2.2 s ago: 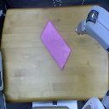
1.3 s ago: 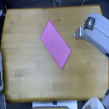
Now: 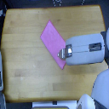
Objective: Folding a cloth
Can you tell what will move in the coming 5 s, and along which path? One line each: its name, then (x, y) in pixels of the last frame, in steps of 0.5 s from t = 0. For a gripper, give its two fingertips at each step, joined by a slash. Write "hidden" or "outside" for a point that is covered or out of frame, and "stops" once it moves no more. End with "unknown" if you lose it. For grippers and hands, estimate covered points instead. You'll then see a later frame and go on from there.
pink cloth: (56, 44) (56, 44) (56, 44) (56, 44) (57, 46) (58, 46) (58, 46) (58, 45) (57, 44) (55, 42) (51, 40)
robot gripper: (61, 57)/(72, 55) (59, 57)/(70, 56) (59, 56)/(70, 55) (60, 57)/(69, 56) (62, 59)/(68, 58) (65, 59)/(67, 59) (65, 59)/(66, 58) (65, 55)/(66, 55) (65, 52)/(66, 52) (59, 47)/(60, 47) (50, 41)/(51, 40)

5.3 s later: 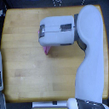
pink cloth: (48, 38) (47, 35) (46, 30) (46, 25) (46, 24) (46, 24) (46, 23) stops
robot gripper: (45, 37)/(46, 37) (43, 30)/(44, 30) (43, 21)/(44, 21) (43, 15)/(44, 15) (42, 14)/(44, 14) (42, 15)/(46, 15) (41, 15)/(48, 15) (40, 15)/(50, 15) (37, 5)/(48, 5) outside outside

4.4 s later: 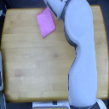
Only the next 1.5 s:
robot gripper: outside outside (54, 6)/(67, 7) (70, 7)/(81, 8)

